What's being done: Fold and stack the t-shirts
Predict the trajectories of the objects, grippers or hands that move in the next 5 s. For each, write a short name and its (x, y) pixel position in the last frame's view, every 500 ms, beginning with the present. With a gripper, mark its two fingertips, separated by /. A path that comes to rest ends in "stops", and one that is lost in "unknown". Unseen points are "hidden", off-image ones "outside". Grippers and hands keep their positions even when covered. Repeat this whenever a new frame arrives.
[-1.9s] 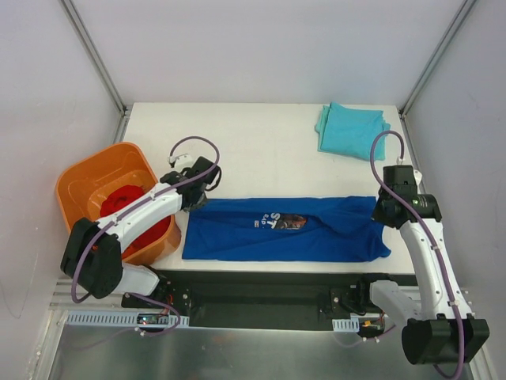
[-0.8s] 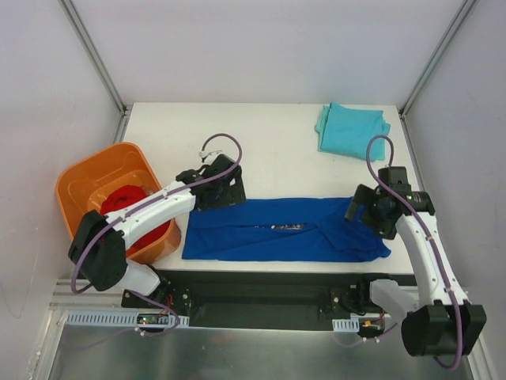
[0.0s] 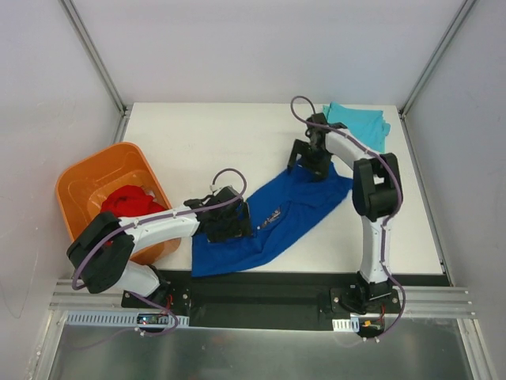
dark blue t-shirt: (269, 218) (259, 204) (276, 187) (280, 199) (280, 199) (280, 200) (279, 200) (279, 199) (282, 179) (282, 169) (282, 167)
robot's left gripper: (227, 240)/(252, 236) (244, 244)/(270, 238) (277, 232)/(301, 224) (284, 244)/(309, 242) (236, 244)/(262, 242) (249, 269)/(255, 269) (249, 274)/(250, 274) (252, 270)/(252, 270) (267, 204)/(268, 204) (265, 171)/(266, 171) (263, 172)/(267, 170)
robot's right gripper: (289, 174)/(311, 182) (247, 135)/(262, 148) (270, 110)/(282, 124) (271, 90)/(290, 98) (317, 183)/(342, 191) (308, 266)/(333, 269) (299, 277)/(315, 279) (304, 274)/(304, 274) (310, 214)/(310, 214) (309, 177)/(309, 177) (306, 174)/(308, 175)

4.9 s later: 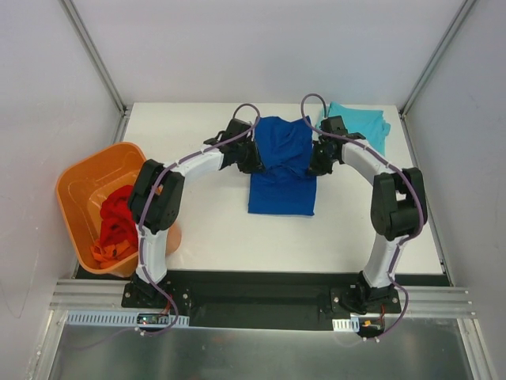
dark blue t-shirt: (282, 167) (282, 167) (282, 167) (282, 167) (280, 175) (273, 196) (269, 188) (269, 186) (268, 183) stops
robot's left gripper: (265, 170)/(266, 169) (251, 175)/(272, 168) (238, 210)/(259, 202) (252, 211)/(259, 207) (257, 212)/(258, 212) (253, 233)/(253, 232) (244, 196)/(245, 196) (238, 173)/(238, 173) (240, 168)/(244, 166) (230, 167)/(250, 156) (246, 163)/(267, 153)
robot's right gripper: (307, 174)/(308, 174) (299, 172)/(321, 180) (303, 206)/(324, 217) (303, 209)/(309, 213) (306, 214)/(306, 214) (311, 233)/(311, 233) (307, 190)/(307, 190) (297, 164)/(297, 164) (293, 159)/(295, 161) (290, 147)/(307, 160) (275, 145)/(292, 155)

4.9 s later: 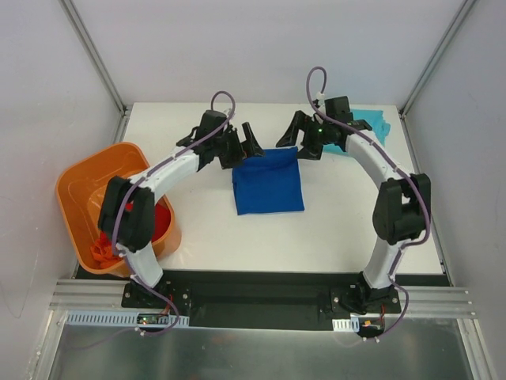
dark blue t-shirt: (268, 181) (266, 180) (266, 180) (266, 180) (266, 180) (268, 179) (286, 169) (319, 130) (331, 120) (340, 114) (345, 122)
robot's left gripper: (245, 163)/(266, 154) (240, 169)/(259, 157) (239, 155)/(259, 145) (212, 199)/(233, 191) (207, 215)/(227, 206) (207, 218)/(227, 209) (204, 219)/(225, 210) (200, 216)/(223, 205) stops
robot's right gripper: (278, 146)/(295, 156) (266, 141)/(281, 153) (279, 133)/(298, 141) (295, 154)/(317, 161) (278, 173)/(299, 176) (281, 179)/(287, 179) (304, 160)/(304, 160) (338, 114)/(338, 114) (343, 108)/(343, 107) (358, 101)/(358, 101) (365, 117)/(366, 117)

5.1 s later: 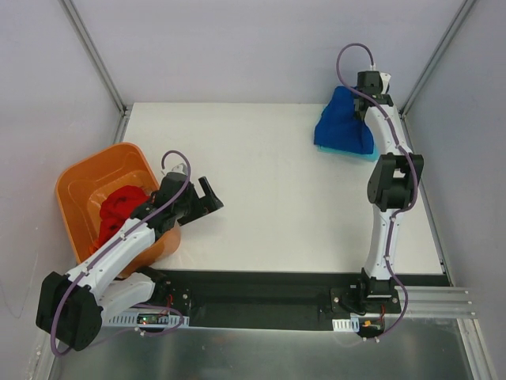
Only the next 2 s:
robot's left gripper: (199, 214)/(222, 203) (201, 201)/(224, 193) (200, 194)/(222, 187) (202, 213)/(224, 204) (207, 219)/(229, 210)
robot's right gripper: (367, 119)/(370, 120) (363, 123)/(387, 131) (357, 149)/(385, 158) (339, 205)/(364, 213) (340, 205)/(366, 214)

